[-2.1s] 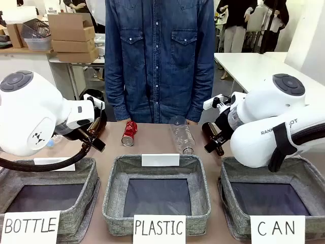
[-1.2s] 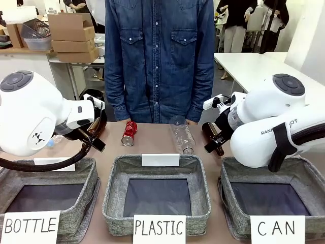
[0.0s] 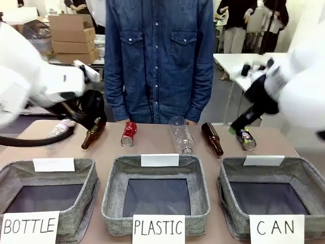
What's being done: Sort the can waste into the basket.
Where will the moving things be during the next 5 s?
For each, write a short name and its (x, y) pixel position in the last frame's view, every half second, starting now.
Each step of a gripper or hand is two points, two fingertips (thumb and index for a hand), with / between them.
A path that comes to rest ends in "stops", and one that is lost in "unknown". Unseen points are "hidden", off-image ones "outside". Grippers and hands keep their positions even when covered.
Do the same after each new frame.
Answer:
brown glass bottle: (212, 138) (212, 138) (212, 138) (212, 138) (212, 138) (212, 138) (207, 126) (180, 70) (153, 14) (153, 15) (123, 45)
hand on the left: (129, 125)/(125, 132) (129, 125)/(125, 132) (130, 125)/(126, 132) (130, 124)/(126, 131) (130, 125)/(126, 132) (128, 124)/(125, 132) (129, 121)/(126, 129) (134, 110)/(134, 119) (140, 100)/(142, 109) (144, 31)/(156, 39) (121, 43)/(123, 55)
hand on the right: (186, 126)/(189, 133) (186, 126)/(189, 133) (186, 125)/(189, 132) (186, 125)/(190, 132) (187, 120)/(189, 128) (189, 107)/(190, 116) (198, 124)/(209, 130) (180, 68)/(177, 77) (163, 12)/(144, 23) (163, 10)/(147, 28) (164, 45)/(151, 60)
robot's left gripper: (96, 130)/(78, 116) (67, 121)/(49, 100) (70, 124)/(56, 107) (1, 92)/(3, 95) outside outside stops
robot's right gripper: (248, 120)/(230, 132) (266, 102)/(248, 113) (253, 113)/(237, 119) (297, 100)/(291, 81) (310, 107)/(306, 86) (311, 104)/(306, 82) (304, 116)/(291, 102) (304, 117)/(289, 107) (308, 120)/(290, 112) (265, 142)/(247, 139) (261, 140)/(243, 138)

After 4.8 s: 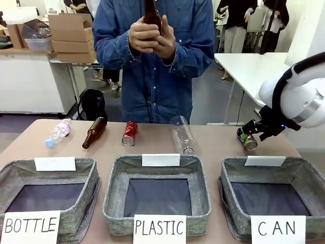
brown glass bottle: (151, 17) (80, 86) (57, 191) (54, 193) stops
small plastic bottle with blue cap: (59, 133) (59, 133) (59, 133) (59, 133) (59, 133) (59, 133) (59, 133) (59, 133) (59, 133) (74, 118) (93, 100)
black Pepsi can: (246, 139) (246, 139) (246, 139) (246, 139) (247, 139) (247, 139) (250, 130) (267, 145) (287, 166) (282, 180) (271, 192)
hand on the left: (144, 18)/(158, 27) (87, 81)/(71, 97) (65, 180)/(48, 198) (90, 125)/(79, 141) (116, 116)/(110, 124) (116, 124)/(112, 130) (114, 125)/(110, 131) (119, 115)/(117, 122) (126, 103)/(126, 111) (118, 93)/(125, 102) (108, 84)/(121, 95)
hand on the right: (164, 16)/(147, 34) (164, 88)/(156, 100) (183, 116)/(188, 123) (183, 121)/(187, 127) (176, 123)/(180, 129) (171, 122)/(175, 128) (171, 122)/(175, 128) outside outside outside outside
robot's right gripper: (260, 139)/(242, 137) (261, 133)/(243, 133) (255, 133)/(238, 133) (245, 138)/(238, 138) (243, 138)/(240, 138) (245, 137)/(238, 137) (246, 132)/(239, 132) (257, 126)/(252, 126) (272, 168)/(274, 173) (277, 165)/(279, 171) (277, 162)/(278, 170)

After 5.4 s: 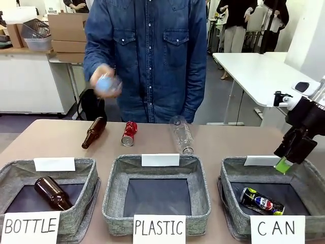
small plastic bottle with blue cap: (108, 85) (139, 12) (138, 44) (141, 102) (144, 160) (146, 195) (148, 194) (149, 194) stops
hand on the left: (99, 76)/(119, 88) (129, 12)/(136, 11) (123, 39)/(136, 46) (134, 89)/(136, 96) (144, 139)/(136, 146) (144, 157)/(132, 164) (128, 127)/(124, 133) (122, 122)/(118, 128) (118, 125)/(114, 131) (119, 126)/(115, 132) (125, 125)/(121, 132)
hand on the right: outside outside outside outside outside (183, 125)/(187, 131) outside outside outside (171, 123)/(176, 128) (172, 117)/(180, 123)
robot's left gripper: outside outside outside outside outside outside outside outside (55, 95)/(52, 96) (74, 93)/(69, 95) (116, 100)/(102, 104)
robot's right gripper: (278, 157)/(279, 169) (278, 156)/(277, 167) (267, 131)/(259, 118) (268, 95)/(275, 66) (266, 100)/(270, 73) stops

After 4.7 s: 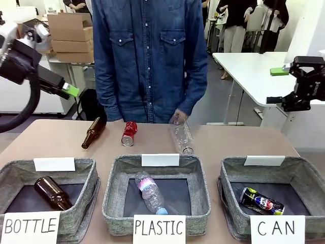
small plastic bottle with blue cap: (151, 194) (151, 194) (151, 194) (151, 194) (151, 194) (151, 194) (151, 194) (146, 193) (139, 192) (132, 190) (131, 190)
large clear plastic bottle: (182, 135) (182, 135) (183, 136) (161, 57) (152, 26) (161, 142) (161, 181) (162, 190) stops
hand on the right: (171, 121)/(176, 125) (172, 114)/(183, 122) (170, 129)/(185, 133) (173, 48)/(154, 76) (170, 20)/(154, 39) (158, 126)/(180, 145) (155, 165)/(173, 178) (160, 160)/(173, 171) (166, 144)/(175, 153) (171, 128)/(176, 135) (172, 126)/(176, 132)
robot's left gripper: (80, 94)/(73, 96) (129, 104)/(112, 108) (84, 82)/(75, 94) (68, 84)/(61, 98) (83, 82)/(77, 96) (9, 71)/(9, 92) (46, 73)/(43, 92) (94, 85)/(81, 98) (122, 104)/(103, 110) (131, 127)/(111, 129) (143, 134)/(125, 135)

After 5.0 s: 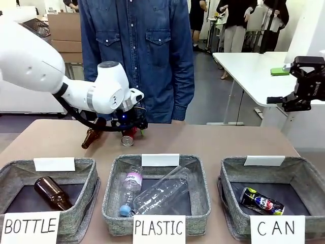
brown glass bottle: (94, 132) (94, 132) (94, 132) hidden hidden (146, 20) (139, 20) (116, 57) (67, 160) (34, 192) (28, 196)
crushed red can: (129, 134) (130, 134) (131, 133) (157, 135) (182, 137) (184, 139) (132, 144) (49, 118) (27, 116) hidden hidden
hand on the left: outside outside (92, 111)/(84, 112) outside outside (141, 16)/(154, 20) (134, 17)/(147, 21) (109, 52)/(118, 64) (72, 148)/(66, 161) (46, 188)/(35, 205) (71, 160)/(65, 174)
hand on the right: (172, 126)/(176, 132) (175, 126)/(178, 132) (180, 127)/(184, 133) outside outside outside (169, 124)/(174, 128) (179, 127)/(182, 133) (178, 124)/(182, 130) (179, 123)/(183, 128) outside
robot's left gripper: (143, 134)/(125, 135) (141, 134)/(128, 134) (139, 134)/(130, 134) (160, 126)/(151, 126) (194, 138)/(186, 135) (196, 142)/(188, 140) (150, 150)/(143, 147) (70, 119)/(66, 119) (55, 124)/(53, 124) outside outside

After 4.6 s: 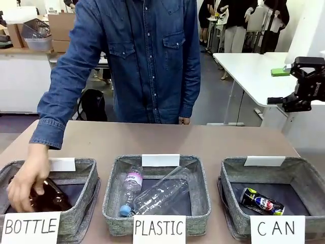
crushed red can: hidden hidden hidden hidden (91, 114) (101, 115) (166, 129) (242, 144) (272, 156) (275, 173) (271, 195)
hand on the left: (41, 193)/(29, 211) (79, 151)/(74, 164) (116, 110)/(118, 118) (121, 118)/(122, 125) (115, 126)/(111, 132) outside outside outside (125, 127)/(121, 133) stops
hand on the right: (179, 123)/(183, 128) outside outside outside (173, 125)/(177, 132) (177, 126)/(181, 133) outside outside outside outside outside
robot's left gripper: outside outside outside (18, 82)/(19, 87) (126, 128)/(121, 125) (113, 116)/(109, 113) (177, 134)/(171, 128) (253, 152)/(249, 143) (295, 176)/(291, 166) (289, 168)/(284, 158) (287, 171)/(277, 150)
robot's right gripper: (267, 100)/(271, 73) (267, 100)/(271, 73) (267, 100)/(271, 73) (267, 100)/(271, 73) (267, 100)/(271, 73) (267, 100)/(271, 73) (280, 107)/(286, 78) outside outside stops

